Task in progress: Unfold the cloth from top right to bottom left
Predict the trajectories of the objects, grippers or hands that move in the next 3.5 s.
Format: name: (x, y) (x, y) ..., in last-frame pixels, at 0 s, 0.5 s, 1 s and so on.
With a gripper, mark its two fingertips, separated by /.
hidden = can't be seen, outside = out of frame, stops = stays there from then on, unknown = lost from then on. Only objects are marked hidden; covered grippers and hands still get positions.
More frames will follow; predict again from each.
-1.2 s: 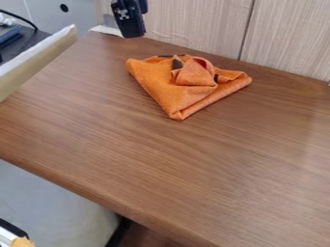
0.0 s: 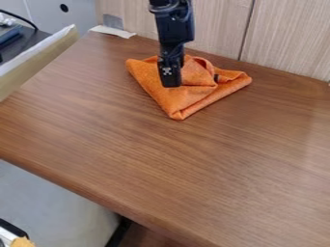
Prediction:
orange cloth: (185, 83) (185, 83) (184, 82) (180, 81) (173, 83) (164, 89) (155, 93) (148, 97)
black robot gripper: (172, 86)/(178, 65) (174, 85)/(178, 72) (170, 78)/(172, 74) (141, 67)/(144, 63) (98, 76)/(102, 73) (76, 105)/(80, 102) (66, 127)/(70, 123) (58, 145)/(62, 141)

